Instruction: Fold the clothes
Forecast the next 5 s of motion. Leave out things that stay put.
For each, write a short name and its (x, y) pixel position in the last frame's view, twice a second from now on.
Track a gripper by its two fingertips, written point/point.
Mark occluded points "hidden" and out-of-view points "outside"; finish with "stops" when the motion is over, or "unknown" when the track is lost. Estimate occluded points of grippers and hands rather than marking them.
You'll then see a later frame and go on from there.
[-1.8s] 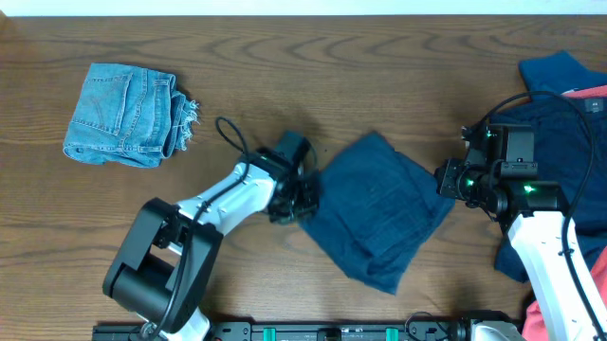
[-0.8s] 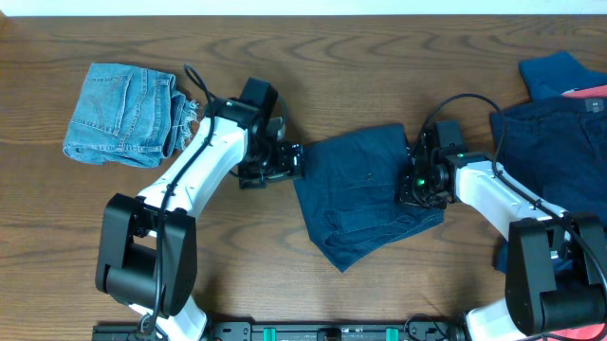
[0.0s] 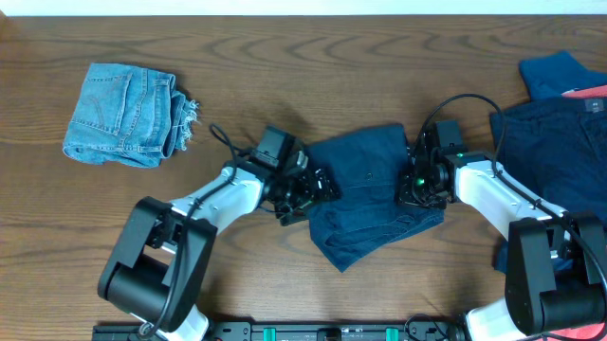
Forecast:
folded navy shorts: (363, 190) (372, 190) (337, 186) (170, 67) (120, 65) (120, 87) (120, 106) stops
robot's left gripper: (312, 214)/(341, 197) (338, 202)/(342, 200) (298, 188)/(300, 187) (159, 49)/(160, 48) (120, 63)/(120, 62) (105, 114)/(107, 109) (96, 157)/(107, 128) (88, 112)/(88, 111) (145, 127)/(151, 122) (131, 120)/(155, 109) (119, 163)/(177, 155)
robot's right gripper: (397, 197)/(400, 198) (398, 197)/(401, 198) (408, 182)/(412, 183) (415, 161)/(418, 162) (415, 164)/(419, 165) (416, 164)/(421, 165) (418, 165)/(423, 166) (418, 163)/(423, 165) (419, 164)/(423, 164) (428, 148)/(432, 148) (423, 163)/(474, 156)

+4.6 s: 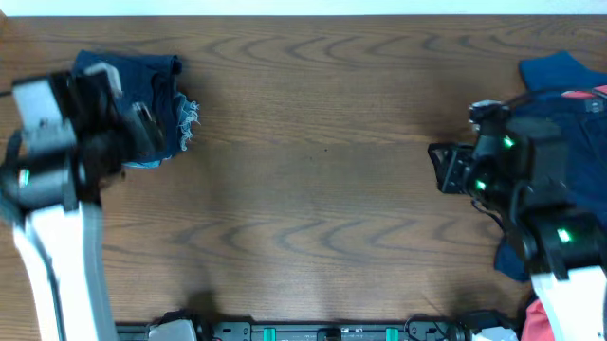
robot's left gripper: (133, 133)/(163, 125) (119, 164)/(177, 155) (119, 164)/(177, 155) (120, 163)/(177, 155) (120, 163)/(177, 155) (120, 163)/(177, 155) (120, 163)/(177, 155) (123, 163)/(181, 155) (136, 141)/(200, 146) (138, 188)/(197, 188) (157, 188)/(210, 188)
robot's right gripper: (431, 146)/(441, 147) (422, 165)/(474, 159) (417, 181)/(466, 175) (429, 163)/(487, 137) (421, 202)/(474, 181) (414, 202)/(465, 183) stops

